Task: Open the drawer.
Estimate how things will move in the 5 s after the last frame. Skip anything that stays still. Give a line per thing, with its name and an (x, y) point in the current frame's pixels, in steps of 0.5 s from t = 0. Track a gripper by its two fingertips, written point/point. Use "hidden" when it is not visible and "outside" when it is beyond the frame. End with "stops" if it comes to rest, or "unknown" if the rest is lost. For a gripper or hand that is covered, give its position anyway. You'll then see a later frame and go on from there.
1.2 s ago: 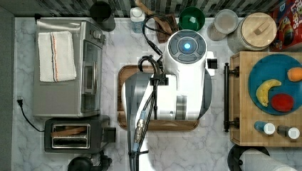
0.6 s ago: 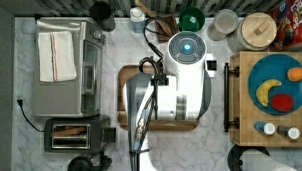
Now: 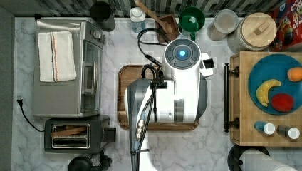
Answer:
robot gripper: (174, 60)/(177, 78) (173, 67)/(181, 82) (190, 75)/(201, 88) (196, 80)/(208, 92) (202, 84)/(214, 96) (207, 88)/(219, 99) (211, 91)/(222, 102) (215, 94)/(226, 104) (217, 95)/(227, 105) (217, 94)/(227, 104) (224, 94)/(232, 101)

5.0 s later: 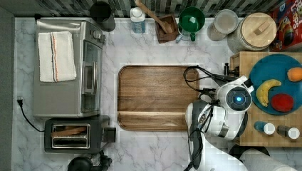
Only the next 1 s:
wooden drawer with black handle: (264, 98) (259, 98) (243, 98)
robot gripper: (224, 94)/(232, 101) (217, 91)/(223, 97) (199, 85)/(205, 91)

